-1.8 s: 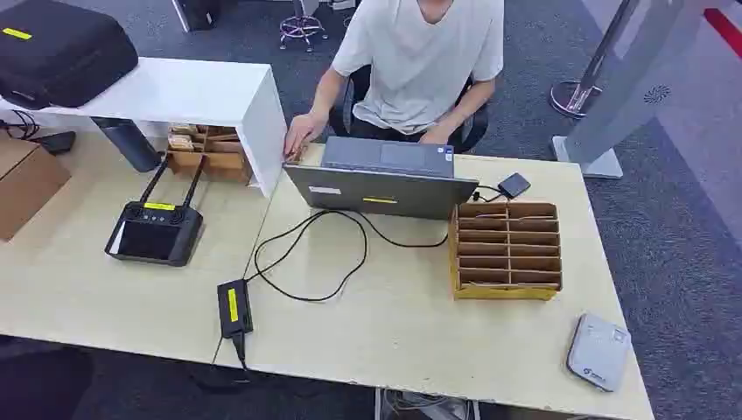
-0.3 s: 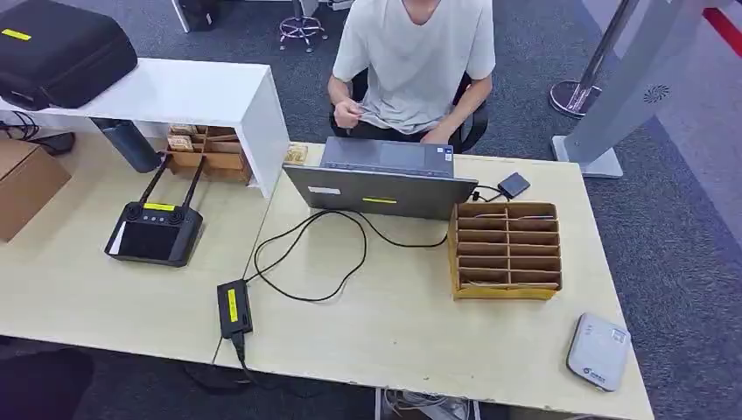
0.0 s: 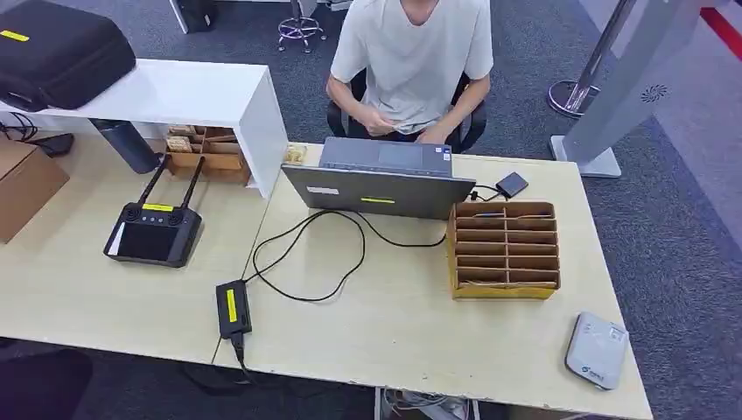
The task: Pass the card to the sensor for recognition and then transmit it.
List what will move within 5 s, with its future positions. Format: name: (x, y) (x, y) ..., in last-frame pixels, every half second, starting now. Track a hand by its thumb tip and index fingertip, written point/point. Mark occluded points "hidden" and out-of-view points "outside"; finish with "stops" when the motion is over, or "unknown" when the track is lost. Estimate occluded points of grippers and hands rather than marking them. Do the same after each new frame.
small orange card: (392, 124) (421, 119) (533, 109) (578, 120) (589, 128) (576, 134) (575, 138) (589, 139) (640, 143) (681, 147) (687, 173)
human hand on the left: (392, 122)/(392, 128) (413, 122)/(416, 128) (514, 111)/(523, 117) (561, 119)/(559, 125) (571, 128)/(565, 136) (556, 138)/(550, 147) (551, 141)/(545, 154) (498, 88)/(497, 98) (439, 99)/(440, 108) (412, 128)/(413, 138) (408, 128)/(411, 138)
human hand on the right: (419, 136)/(419, 145) (427, 124)/(417, 136) (431, 135)/(429, 145) (434, 136)/(432, 146) (435, 137)/(434, 146) (436, 137)/(434, 146) (435, 137)/(433, 146) (433, 137)/(431, 146) (423, 132)/(421, 141) (415, 129)/(413, 137) (413, 129)/(413, 137)
five-fingered robot hand: outside outside outside (686, 125)/(696, 41) (648, 133)/(658, 67) (585, 146)/(596, 111) (573, 148)/(584, 123) (587, 150)/(597, 125) (643, 146)/(645, 124) (686, 147)/(679, 126) (686, 171)/(676, 145)

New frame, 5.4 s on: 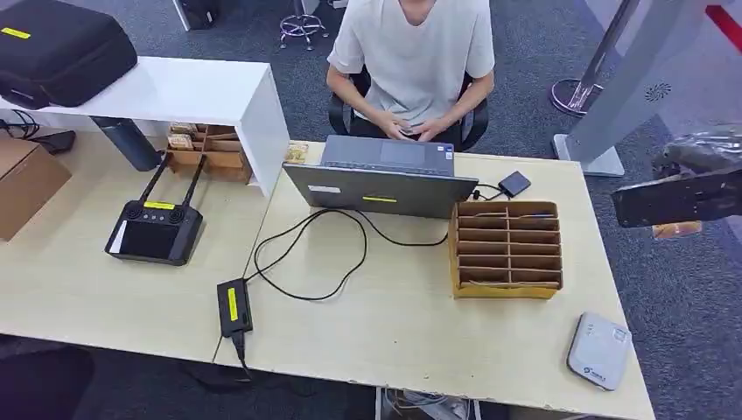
small orange card: (675, 219) (692, 285) (711, 320) (706, 347) (690, 378) (663, 379) (650, 368) (637, 371) (628, 377) (628, 381) (628, 391)
five-fingered robot hand: (672, 203)/(659, 172) (691, 267)/(675, 238) (710, 302)/(694, 274) (707, 328)/(693, 302) (693, 360)/(681, 336) (668, 371)/(657, 343) (654, 367)/(642, 339) (641, 370)/(628, 340) (632, 376)/(618, 346) (632, 380)/(619, 351) (633, 389)/(621, 361)

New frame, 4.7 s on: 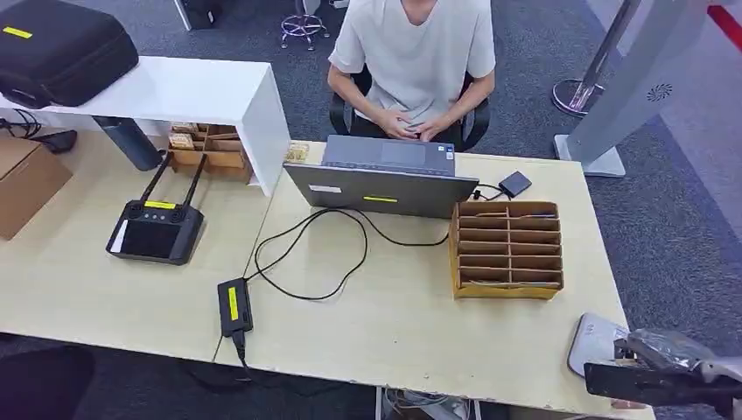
small orange card: (628, 383) (628, 396) (630, 399) (620, 396) (604, 388) (621, 331) (606, 271) (552, 228) (499, 186) (505, 165) (511, 145)
white card reader: (599, 352) (599, 352) (599, 352) (599, 351) (591, 344) (587, 340) stops
human hand on the left: (409, 119)/(414, 136) (408, 119)/(413, 136) (408, 119)/(413, 136) (406, 122)/(406, 138) (405, 124)/(403, 139) (405, 124)/(402, 139) (419, 127)/(419, 142) (444, 131)/(447, 146) (468, 136)/(475, 150) (481, 140)/(490, 150) (494, 144)/(504, 150)
human hand on the right: (413, 128)/(416, 136) (415, 128)/(417, 136) (415, 128)/(417, 136) (416, 127)/(418, 137) (416, 126)/(419, 138) (415, 125)/(419, 138) (419, 125)/(420, 139) (425, 128)/(424, 140) (431, 130)/(427, 142) (428, 132)/(424, 142) (425, 133)/(422, 143)
five-fingered robot hand: (632, 382)/(619, 353) (633, 394)/(621, 367) (634, 398)/(623, 370) (624, 395)/(612, 366) (609, 387)/(596, 358) (625, 332)/(612, 304) (611, 273)/(599, 248) (561, 229)/(551, 210) (510, 186)/(503, 172) (513, 169)/(512, 147) (516, 152)/(521, 122)

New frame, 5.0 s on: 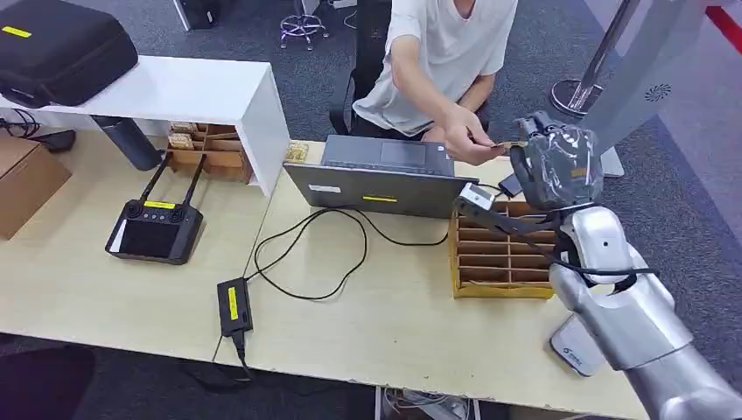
small orange card: (511, 145) (459, 133) (406, 121) (364, 113) (361, 118) (316, 132) (298, 149) stops
human hand on the left: (494, 144)/(504, 150) (448, 131)/(455, 137) (401, 118)/(407, 125) (363, 108)/(368, 116) (361, 115)/(362, 123) (322, 122)/(315, 128) (308, 140)/(298, 147) (307, 145)/(296, 153) (340, 140)/(333, 148) (382, 134)/(379, 143) (408, 130)/(408, 139)
human hand on the right: (425, 133)/(422, 143) (424, 134)/(421, 143) (422, 134)/(420, 144) (421, 135)/(420, 144) (420, 135)/(419, 144) (418, 135)/(417, 144) (417, 135)/(416, 144) (418, 135)/(417, 144) (415, 133)/(416, 143) (411, 130)/(415, 141) (407, 129)/(413, 140)
five-fingered robot hand: (516, 152)/(521, 122) (522, 171)/(524, 122) (528, 189)/(527, 122) (530, 210)/(524, 129) (522, 224)/(513, 147) (516, 237)/(509, 164) (526, 240)/(526, 169) (537, 239)/(542, 168) (535, 238)/(541, 168) (530, 237)/(536, 167) (524, 239)/(532, 169)

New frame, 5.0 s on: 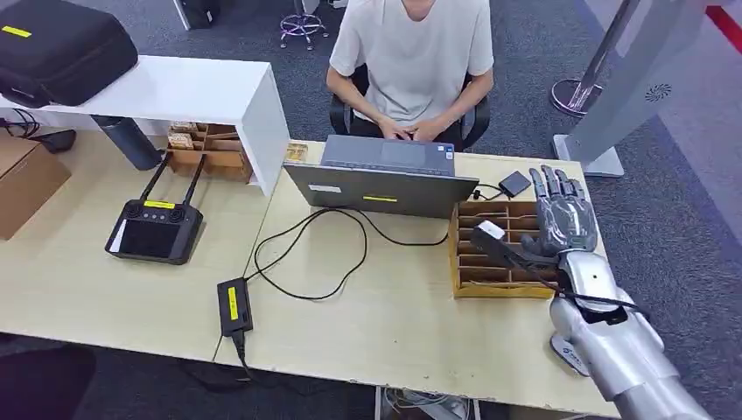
five-fingered robot hand: (524, 239)/(532, 169) (524, 240)/(533, 173) (529, 238)/(539, 172) (538, 227)/(552, 161) (541, 228)/(557, 162) (538, 235)/(553, 168) (540, 229)/(547, 184) (544, 222)/(548, 197) (548, 218)/(550, 203) (550, 219)/(553, 204) (553, 218)/(567, 175)

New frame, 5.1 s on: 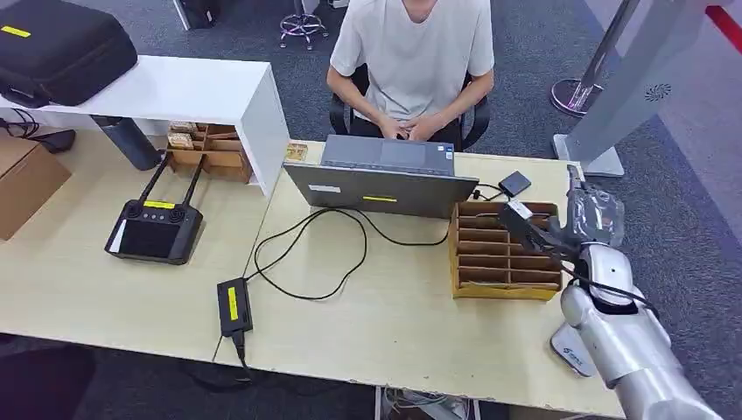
human hand on the left: (406, 128)/(406, 138) (406, 128)/(406, 138) (406, 128)/(406, 138) (406, 128)/(406, 138) (406, 128)/(406, 138) (406, 128)/(406, 138) (406, 128)/(406, 138) (406, 128)/(406, 138) (406, 130)/(403, 140) (405, 136)/(396, 143) (403, 137)/(392, 144)
human hand on the right: (400, 124)/(409, 139) (400, 124)/(409, 139) (400, 124)/(409, 139) (400, 124)/(409, 139) (400, 124)/(409, 139) (400, 124)/(409, 139) (400, 124)/(409, 139) (400, 124)/(409, 139) (420, 118)/(427, 131) (463, 124)/(469, 133) (470, 201)/(499, 204)
five-fingered robot hand: (553, 218)/(570, 167) (550, 227)/(575, 164) (541, 236)/(561, 170) (535, 239)/(555, 173) (543, 222)/(550, 199) (546, 219)/(550, 197) (539, 228)/(556, 180) (533, 233)/(558, 167) (527, 226)/(553, 161) (523, 228)/(549, 163) (522, 237)/(547, 172)

